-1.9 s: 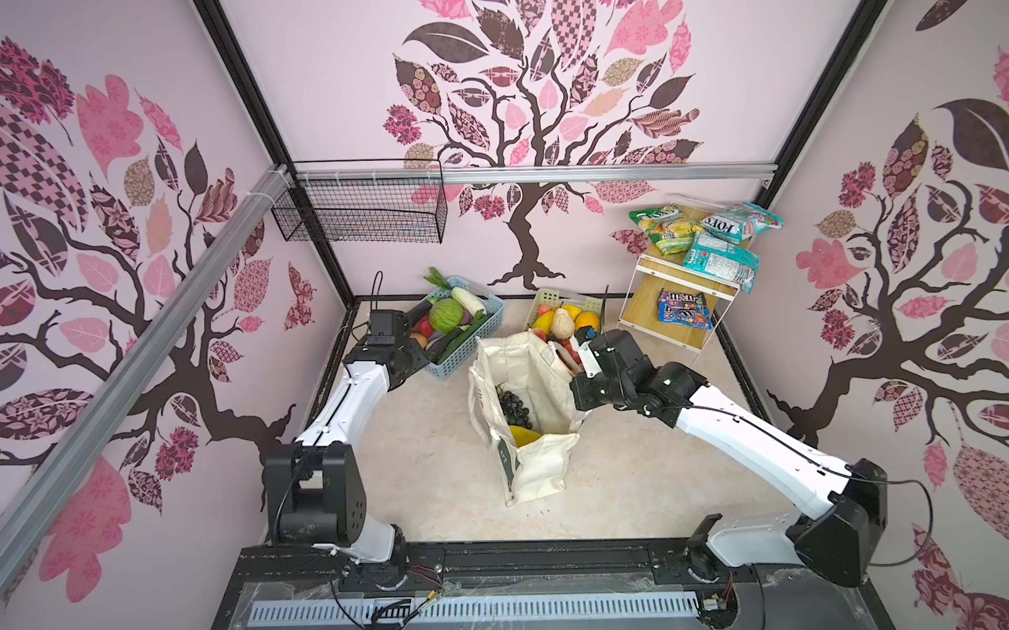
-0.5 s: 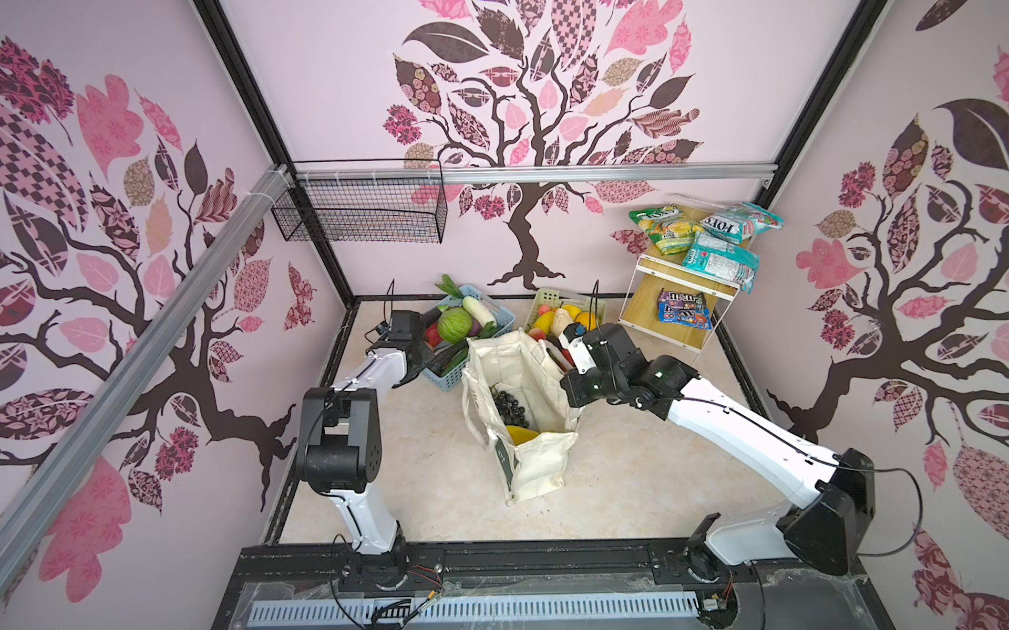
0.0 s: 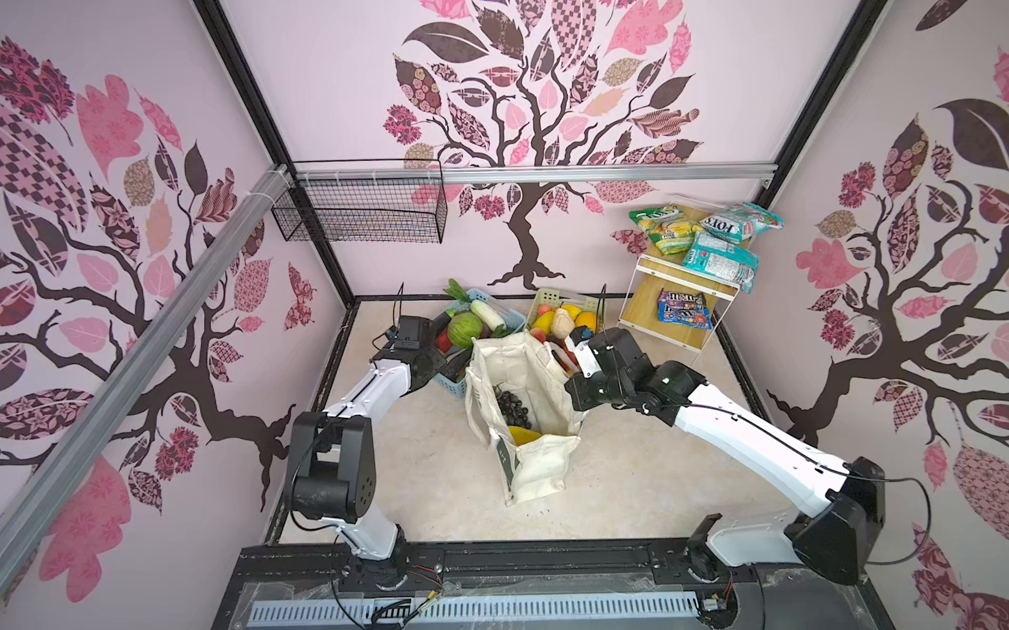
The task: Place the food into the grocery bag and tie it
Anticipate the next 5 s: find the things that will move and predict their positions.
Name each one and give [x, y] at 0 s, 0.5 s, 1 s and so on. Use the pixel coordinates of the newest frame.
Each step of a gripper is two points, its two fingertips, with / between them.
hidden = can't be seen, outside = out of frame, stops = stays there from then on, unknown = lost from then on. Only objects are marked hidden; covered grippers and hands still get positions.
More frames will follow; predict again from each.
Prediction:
blue plastic vegetable basket: [468, 340] [467, 340] [459, 347] [451, 355] [447, 358] [444, 354] [434, 345] stops
dark purple eggplant: [437, 326] [434, 328] [425, 337] [417, 348] [412, 354] [410, 348] [403, 338] stops
green cabbage: [465, 329] [465, 329] [458, 336] [449, 342] [445, 346] [442, 341] [431, 333] stops
robot's left gripper: [423, 371]/[436, 360] [392, 357]/[408, 345] [393, 357]/[402, 351] [385, 376]/[391, 371] [395, 387]/[397, 383] [387, 381]/[388, 376] [389, 379]/[395, 363] [389, 335]/[406, 323] [381, 343]/[404, 337] stops

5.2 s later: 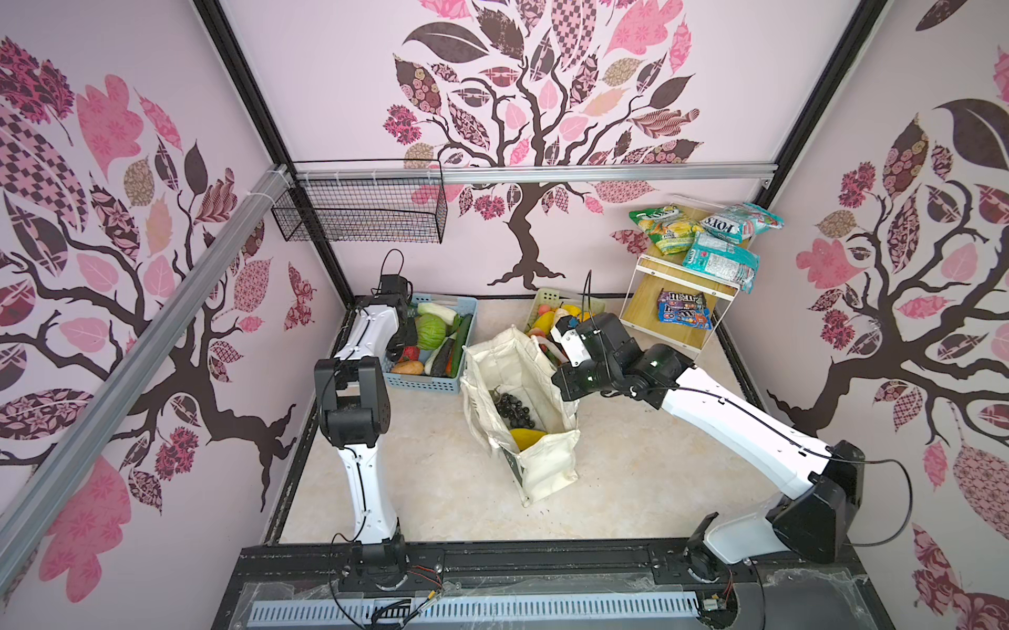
dark purple eggplant: [399, 335] hidden hidden [399, 331] [413, 323] [458, 323] [501, 357] [514, 389] hidden hidden hidden
robot's left gripper: [384, 343]/[404, 340] [394, 342]/[410, 339] [392, 347]/[410, 344] [391, 352]/[406, 348] [392, 335]/[408, 329] [455, 341]/[469, 336] [501, 379]/[517, 378] [506, 403]/[522, 402] [503, 416]/[520, 414] [500, 425]/[526, 422] [500, 396]/[529, 394]

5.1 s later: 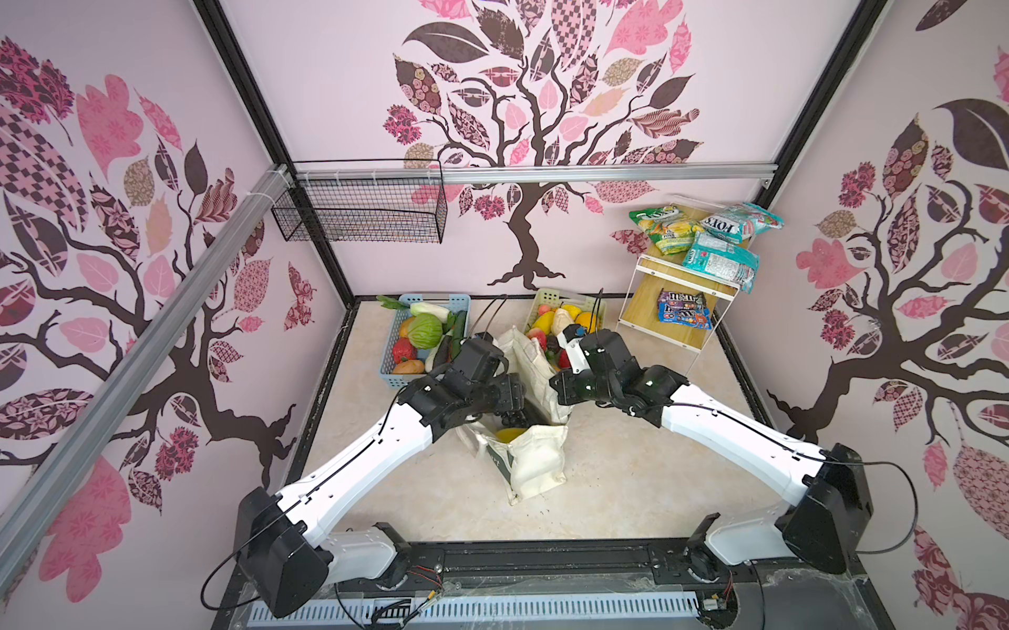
green cabbage: [424, 331] [424, 331] hidden hidden hidden hidden hidden hidden [462, 325] [490, 354] [519, 383]
robot's left gripper: [496, 392]/[525, 389] [458, 350]/[489, 345] [411, 344]/[445, 335] [403, 334]/[440, 327] [407, 333]/[442, 331] [408, 333]/[436, 333] [401, 319]/[429, 317] [417, 323]/[445, 313] [455, 334]/[479, 324] [488, 364]/[513, 360] [506, 393]/[533, 392]

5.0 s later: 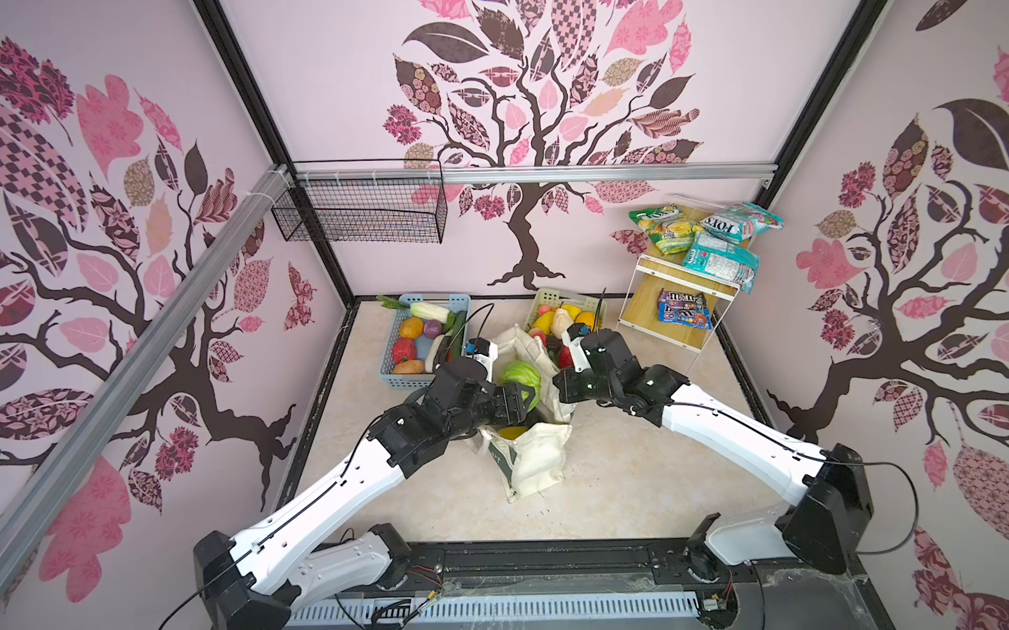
green cabbage: [519, 383] [512, 396] [508, 404] hidden hidden [516, 408] [500, 414] stops
robot's left gripper: [506, 393]/[533, 392] [496, 410]/[524, 409] [494, 417]/[523, 415] [495, 422]/[525, 421] [495, 421]/[530, 420] [494, 388]/[530, 385] [444, 356]/[482, 348] [412, 355]/[445, 341] [422, 354]/[449, 344] [424, 356]/[445, 349] [429, 358]/[445, 352]

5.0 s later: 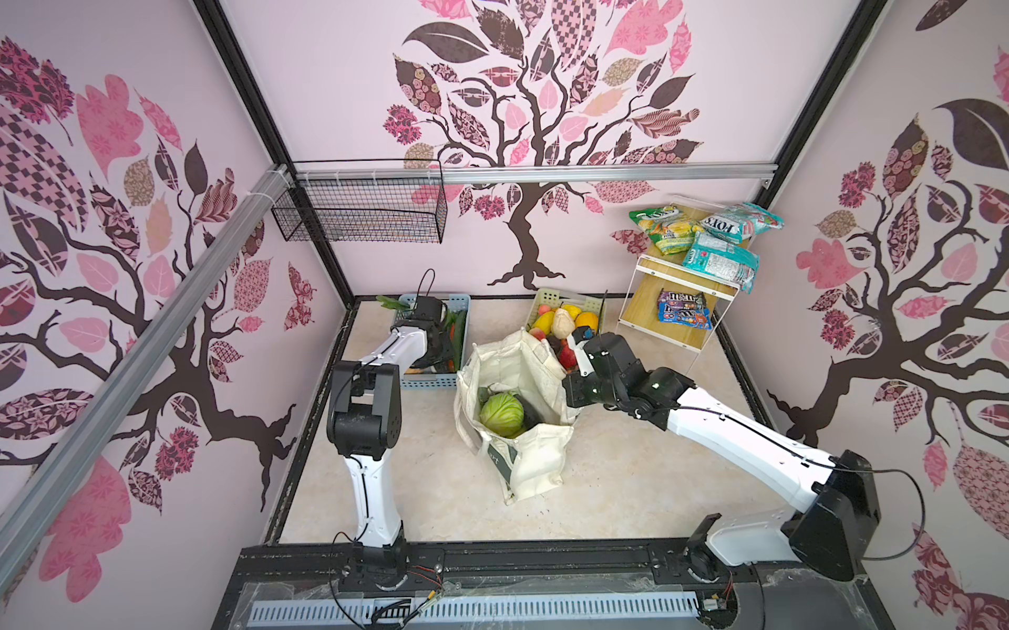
dark purple eggplant: [441, 353] [440, 353] [440, 353] [440, 353] [437, 334] [457, 329] [510, 347] [541, 384] [536, 405] [539, 419] [540, 420]
robot's left gripper: [429, 358]/[445, 352] [424, 338]/[439, 332] [427, 352]/[442, 346] [429, 354]/[441, 349] [424, 333]/[436, 328] [437, 313]/[449, 306] [504, 338]/[517, 334] [534, 383]/[549, 384] [528, 411]/[543, 413] [522, 418]/[545, 418] [511, 413]/[543, 413]

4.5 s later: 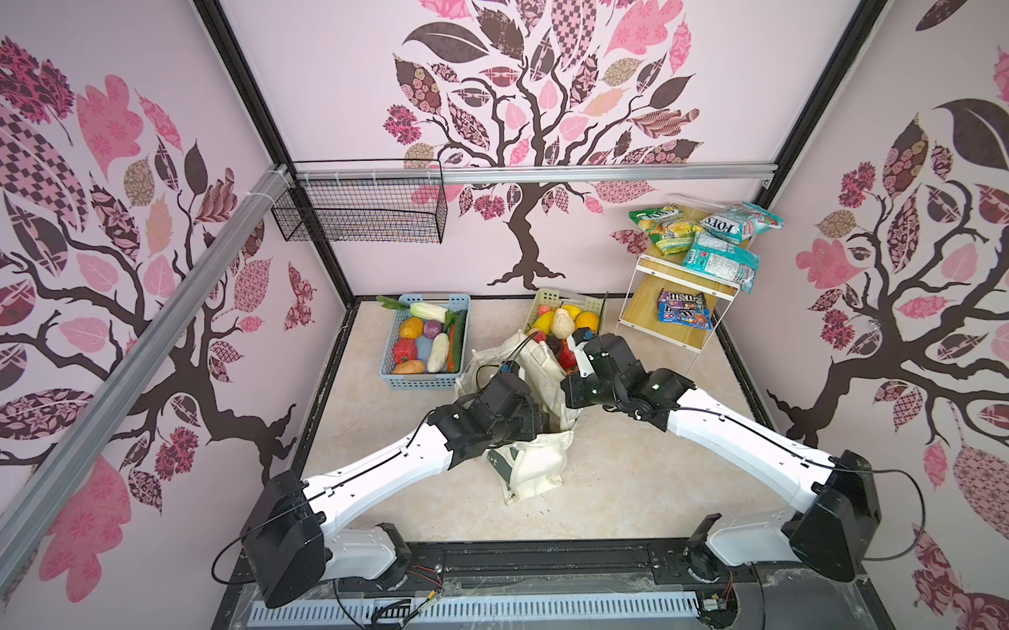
robot's left gripper: [522, 418]/[545, 418] [511, 413]/[543, 413] [504, 375]/[538, 375] [465, 342]/[499, 336] [428, 339]/[458, 328] [417, 351]/[436, 342] [425, 355]/[444, 346] [423, 351]/[445, 341] stops

